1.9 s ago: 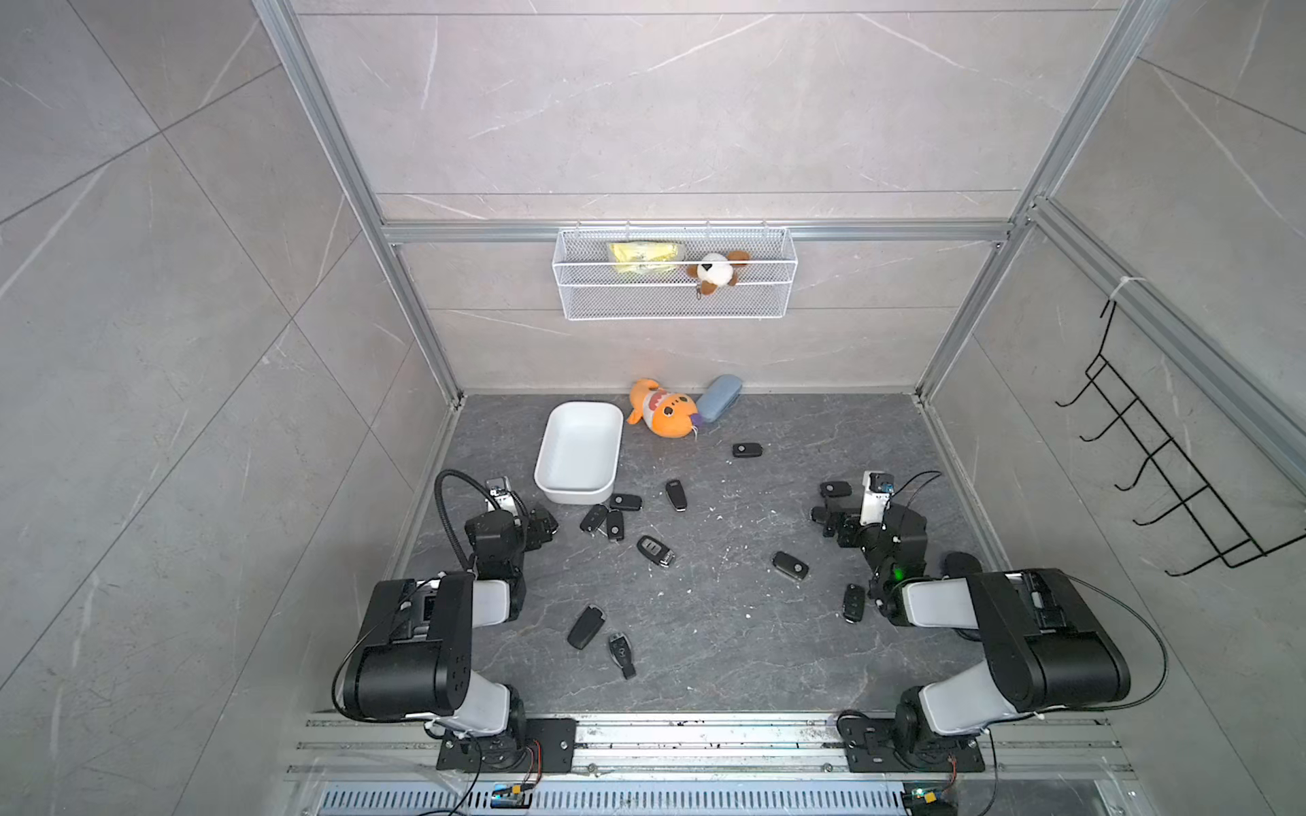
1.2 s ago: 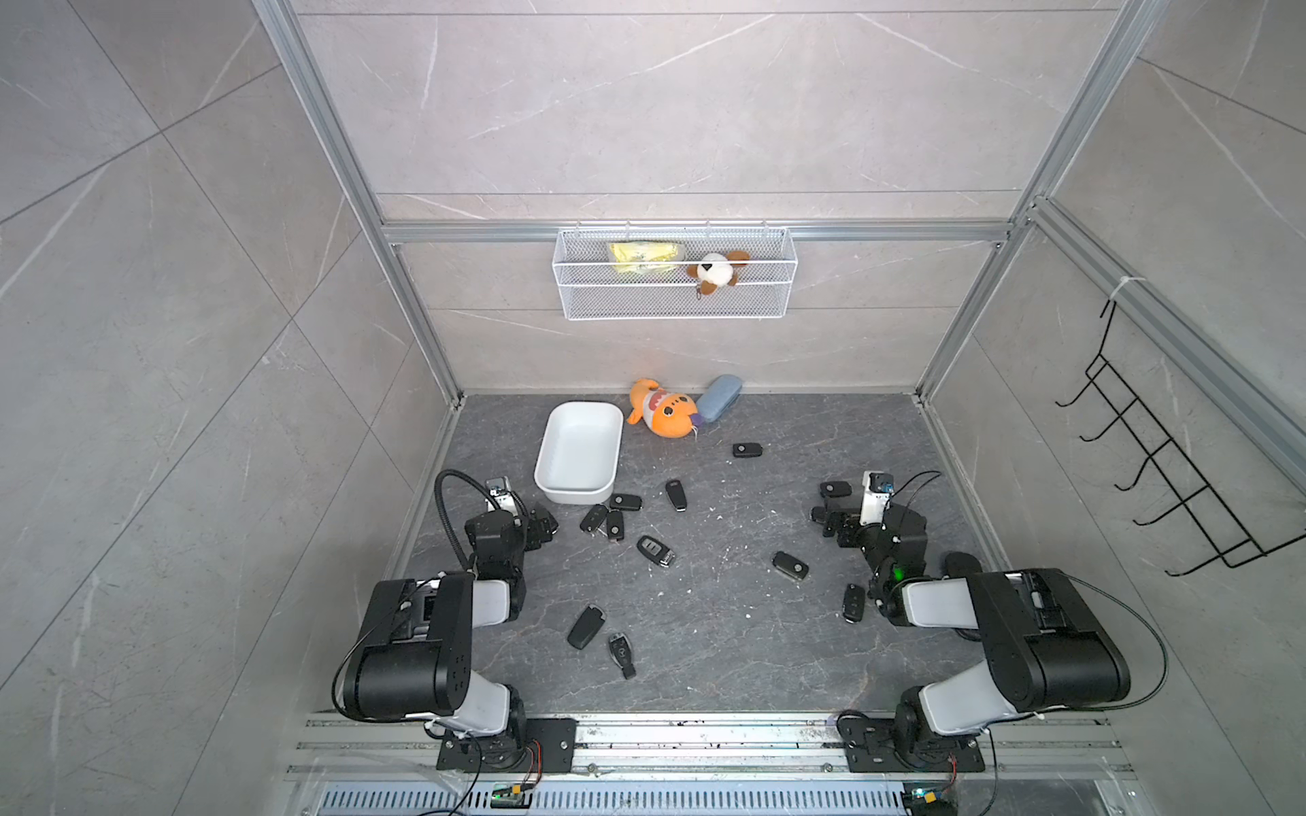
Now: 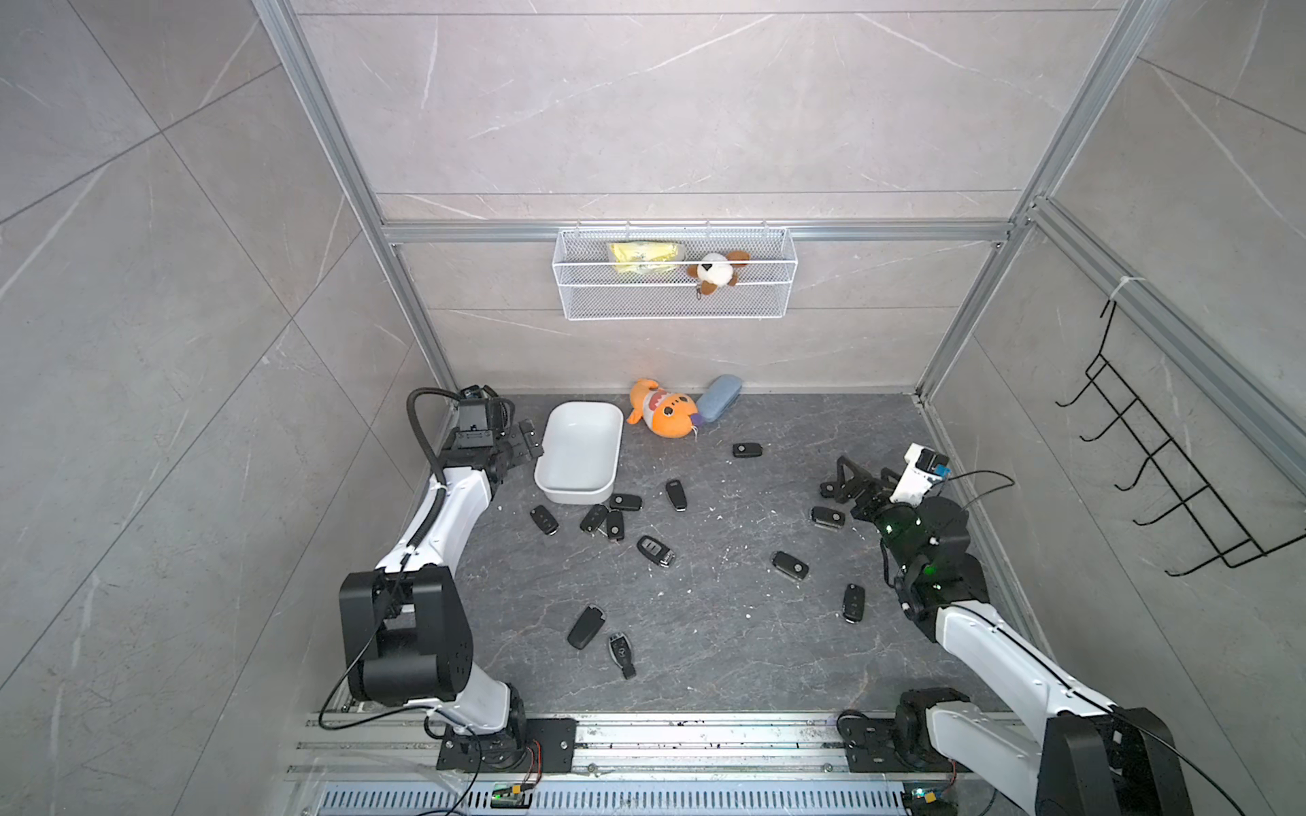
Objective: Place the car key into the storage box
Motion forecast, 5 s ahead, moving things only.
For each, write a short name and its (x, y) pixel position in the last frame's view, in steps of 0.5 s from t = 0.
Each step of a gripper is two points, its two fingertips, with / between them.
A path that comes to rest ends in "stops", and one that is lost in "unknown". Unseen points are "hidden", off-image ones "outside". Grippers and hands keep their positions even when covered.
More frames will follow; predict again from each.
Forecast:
white storage box: (579, 451) (579, 451) (576, 453) (574, 453) (618, 471) (691, 521) (722, 552) (715, 550) stops
robot's left gripper: (481, 455)/(529, 437) (512, 462)/(549, 449) (534, 459)/(553, 453) (542, 463)/(544, 463) (572, 474)/(575, 473) (648, 534)/(651, 534) (685, 565)/(688, 565) (669, 558)/(671, 557) (654, 560)/(678, 558) (643, 520)/(693, 514) (635, 498)/(686, 489)
robot's right gripper: (840, 458)/(881, 469) (806, 439)/(836, 453) (754, 465)/(791, 471) (734, 476)/(774, 477) (739, 496)/(778, 497) (773, 517)/(819, 524) (791, 525)/(838, 532) (787, 528)/(835, 535) (782, 521)/(829, 528) (774, 508)/(824, 517) (770, 522)/(821, 534)

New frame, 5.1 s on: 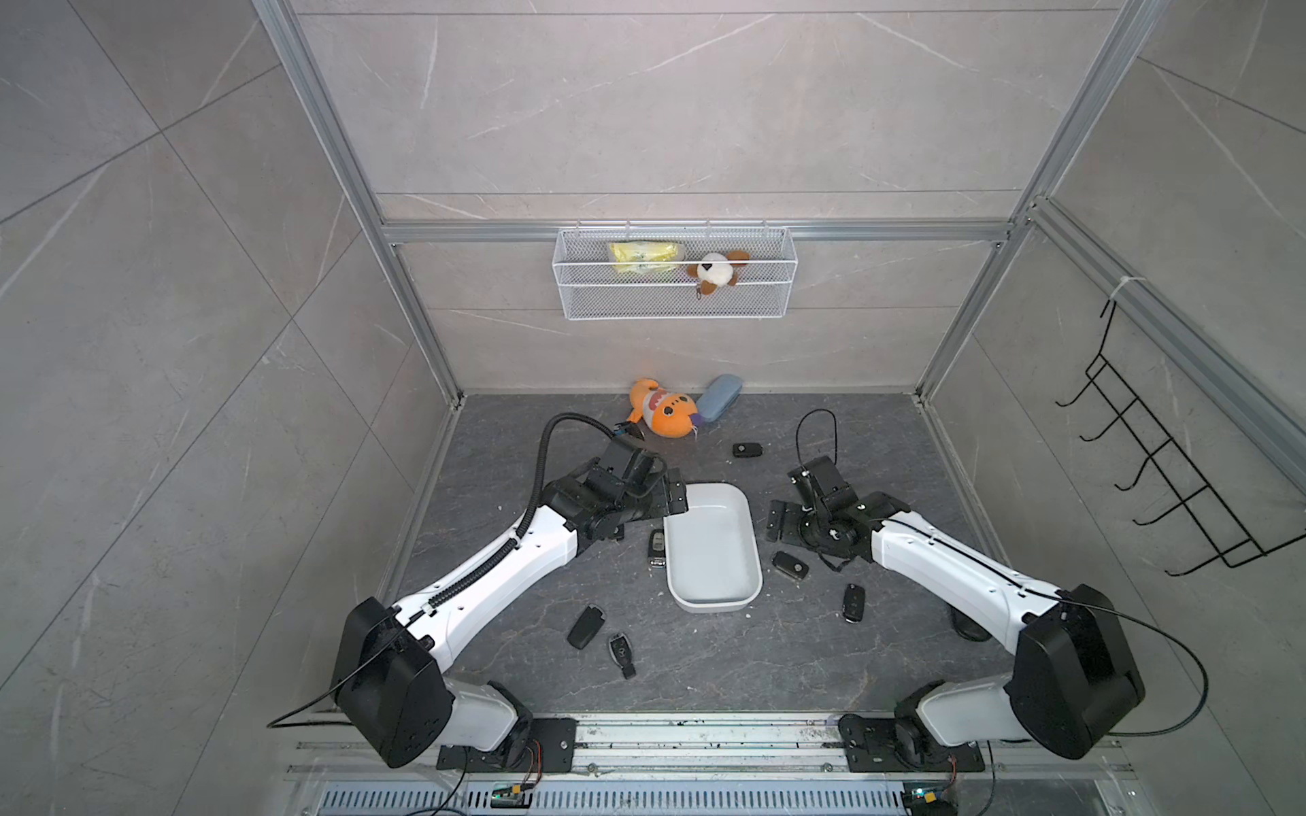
black and silver car key: (790, 565) (790, 565) (789, 566) (788, 567) (788, 567) (790, 567) (777, 516) (731, 514) stops
robot's left gripper: (634, 497)/(684, 489) (631, 495)/(681, 488) (629, 494)/(679, 487) (628, 493)/(677, 485) (626, 498)/(675, 490) (625, 497)/(674, 488) (618, 496)/(667, 486) (612, 509)/(660, 497) (602, 513)/(651, 500) stops
robot's right gripper: (769, 525)/(819, 537) (766, 546)/(807, 551) (765, 555)/(800, 557) (766, 567)/(797, 566) (770, 567)/(791, 566) (780, 564)/(798, 564) (760, 511)/(779, 511) (713, 513)/(731, 510) stops

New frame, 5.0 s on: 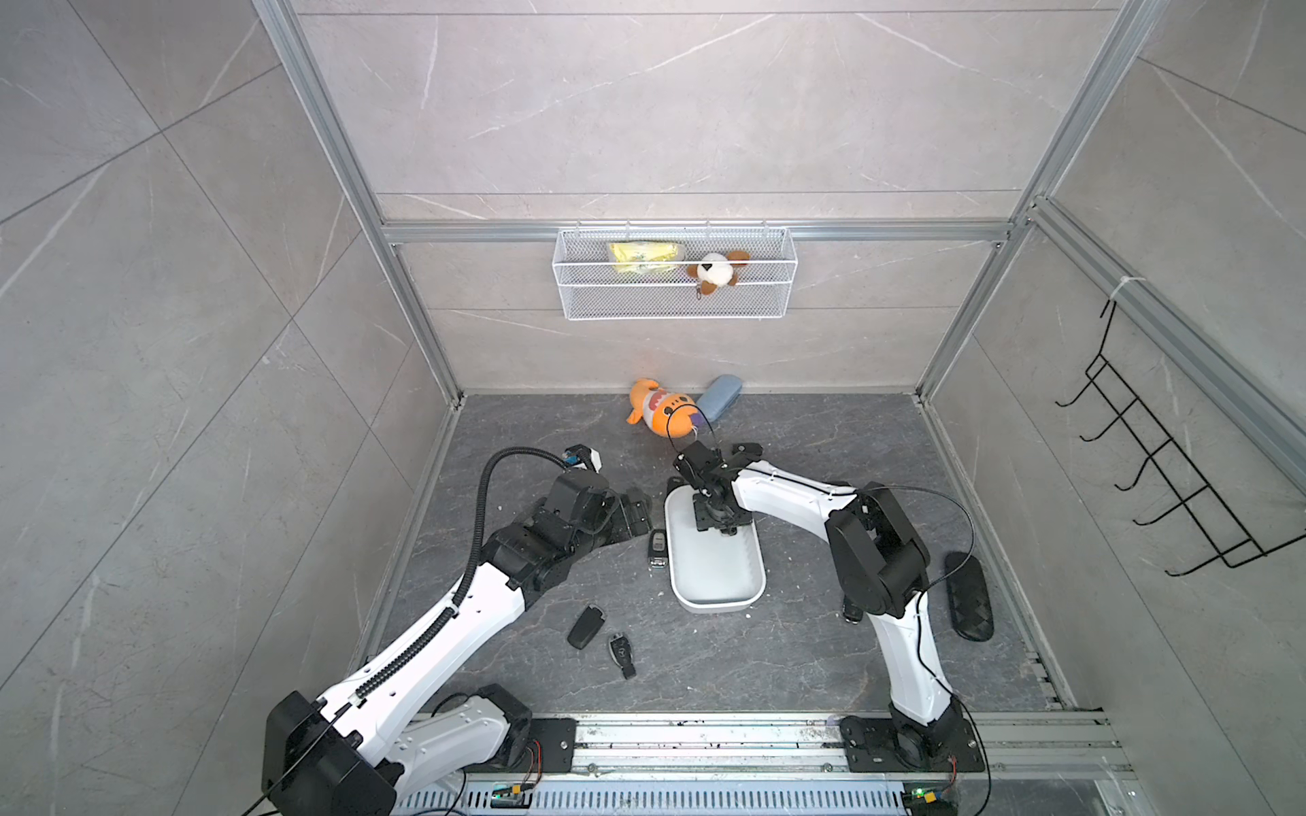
black car key: hidden hidden hidden (624, 502) (624, 502) (625, 501) (626, 500) (626, 500) (629, 502) (671, 502) (702, 524)
robot's left gripper: (599, 514)/(649, 501) (591, 517)/(641, 503) (583, 514)/(630, 498) (620, 507)/(657, 492) (632, 516)/(665, 500) (619, 506)/(648, 491) (618, 501)/(642, 492) (623, 499)/(633, 497) (624, 504)/(638, 502) (667, 498)/(682, 496) (695, 522)/(711, 521)
robot's right gripper: (708, 519)/(736, 515) (691, 497)/(740, 496) (695, 503)/(743, 504) (705, 502)/(752, 504) (710, 502)/(759, 504) (713, 504)/(762, 506) (713, 503)/(762, 506) (712, 504)/(761, 506) (713, 505)/(761, 507) (726, 520)/(775, 522) (748, 533)/(798, 534)

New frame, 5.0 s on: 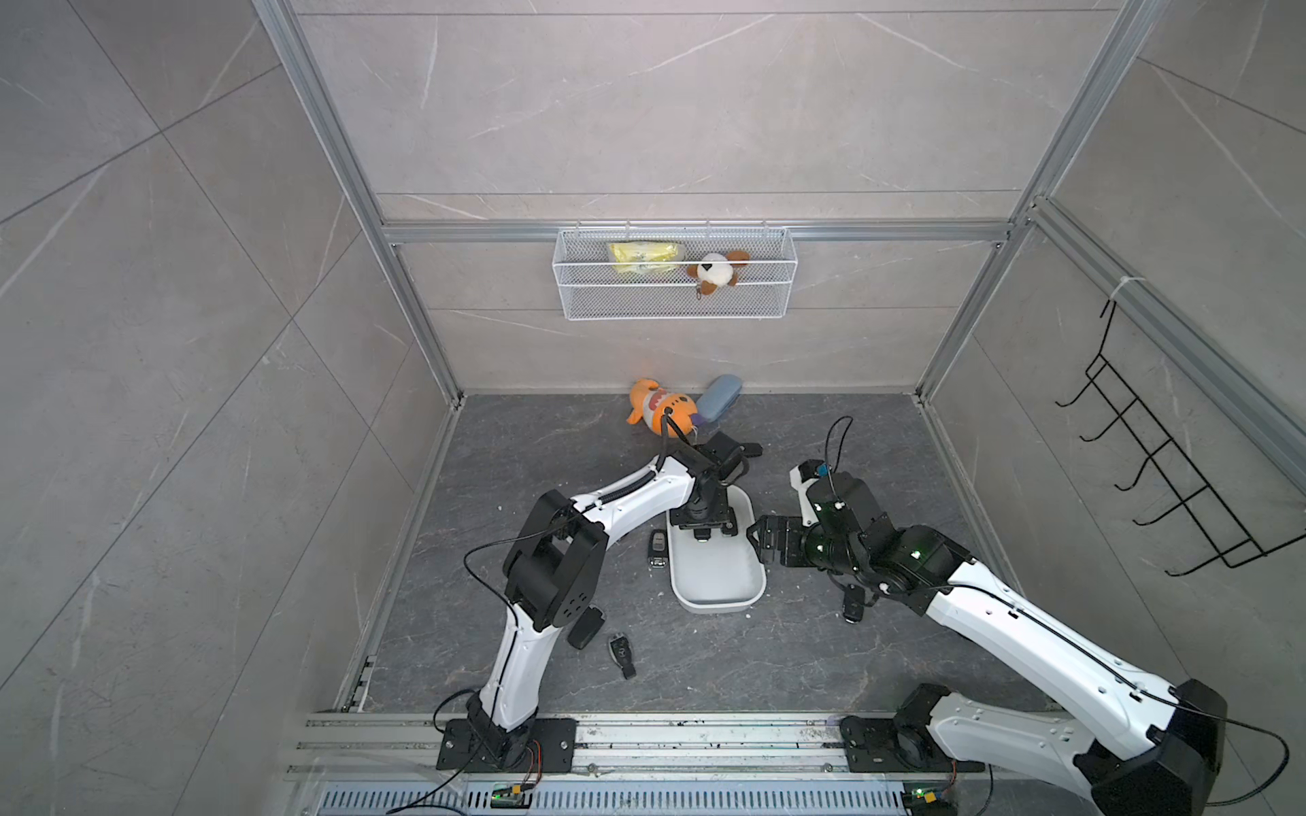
black car key: (853, 602) (853, 602) (853, 602) (853, 602) (853, 602) (853, 602) (853, 602) (853, 602) (849, 601) (841, 594) (774, 538)
robot's left gripper: (695, 522)/(711, 521) (704, 521)/(719, 520) (706, 520)/(724, 518) (706, 520)/(725, 518) (691, 515)/(738, 511) (682, 508)/(732, 507) (675, 511)/(725, 514) (679, 509)/(729, 513) (679, 509)/(729, 512) (678, 507)/(728, 511) (639, 506)/(691, 504)
robot's right gripper: (748, 533)/(798, 534) (759, 539)/(810, 539) (760, 540)/(812, 539) (760, 540)/(812, 539) (778, 532)/(834, 538) (801, 540)/(858, 551) (824, 580)/(877, 600) (824, 586)/(865, 604) (830, 591)/(858, 604) (829, 587)/(848, 595) (763, 529)/(781, 532)

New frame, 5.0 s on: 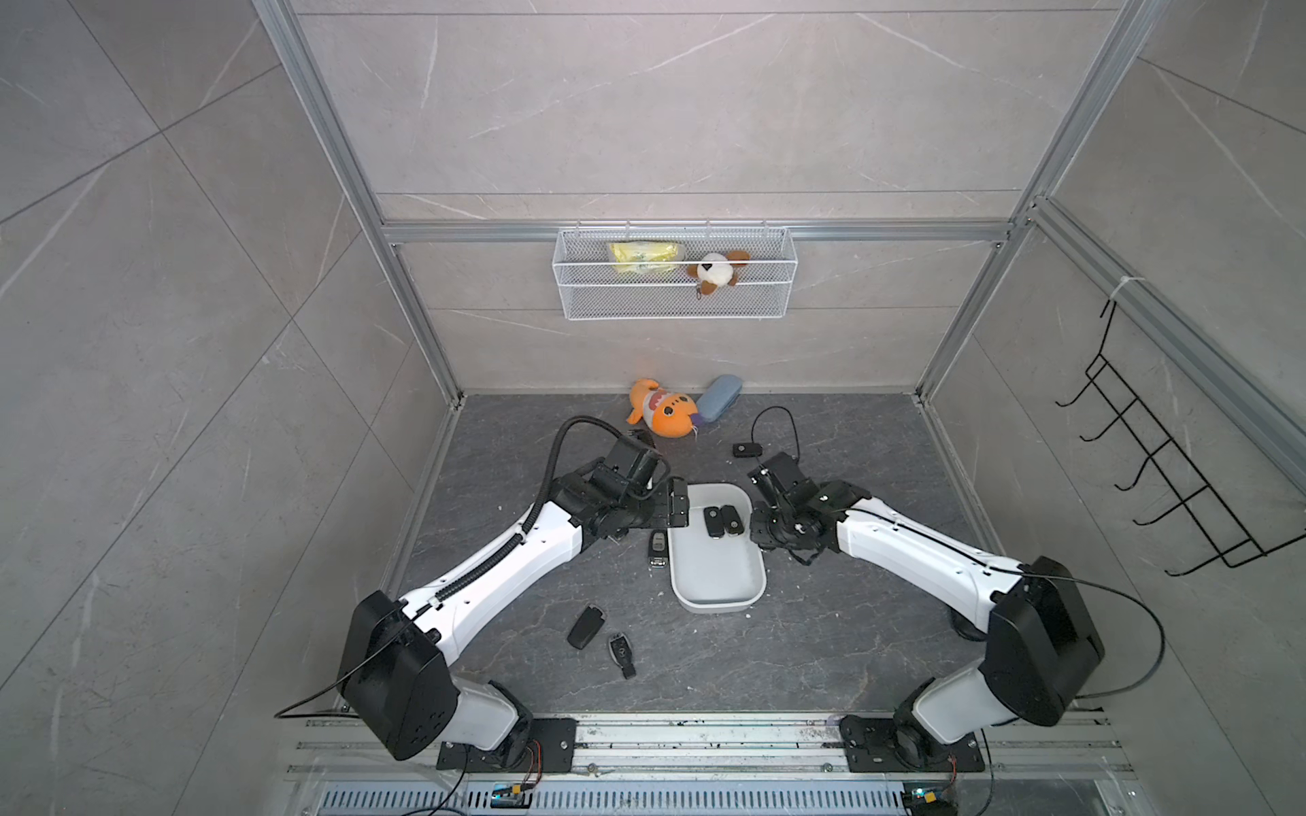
black car key: (769, 534) (704, 524) stops
robot's left gripper: (637, 507)/(688, 505) (603, 516)/(655, 509) (583, 526)/(637, 517) (576, 531)/(630, 521) (575, 532)/(629, 521) (563, 544)/(617, 528) (559, 592)/(608, 578) (559, 641)/(605, 629) (567, 639)/(604, 629) (575, 632)/(597, 627) (582, 616)/(603, 611)
robot's right gripper: (757, 527)/(776, 530) (698, 522)/(715, 521) (679, 517)/(696, 515) (685, 519)/(703, 516) (684, 522)/(707, 519) (676, 510)/(713, 507) (666, 515)/(713, 513) (661, 523)/(708, 520) stops

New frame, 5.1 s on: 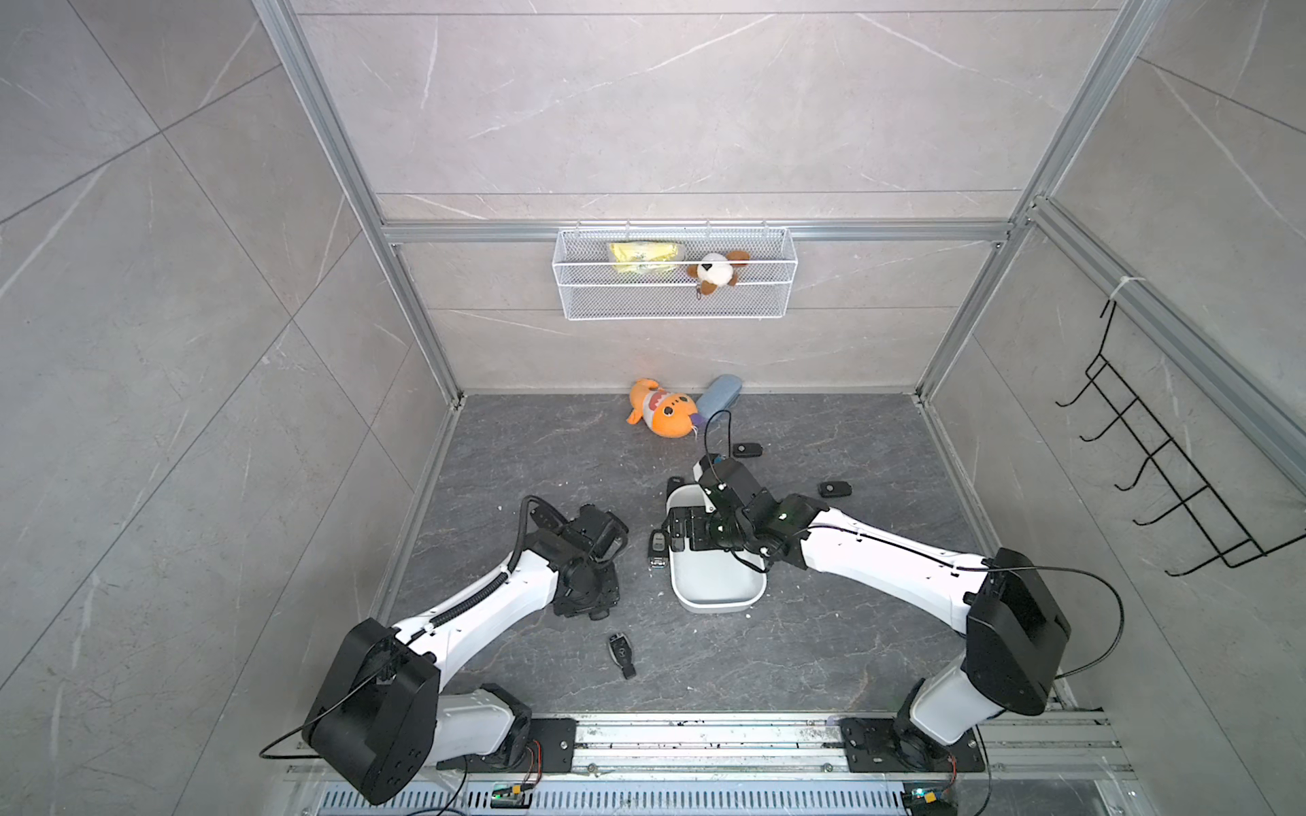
black car key: (596, 604) (644, 551) (677, 528) (679, 526) (682, 524) (682, 521) (681, 520) (680, 524) (680, 531) stops
robot's left gripper: (588, 602)/(609, 597) (637, 546)/(658, 541) (681, 523)/(701, 521) (676, 519)/(696, 520) (673, 521)/(692, 523) (678, 520)/(696, 521) (677, 517)/(696, 519) (671, 519)/(689, 521) (669, 518)/(692, 520) (670, 521)/(693, 522) (684, 560)/(695, 560)
robot's right gripper: (663, 529)/(710, 526) (703, 523)/(751, 523) (741, 519)/(790, 525) (761, 521)/(811, 528) stops

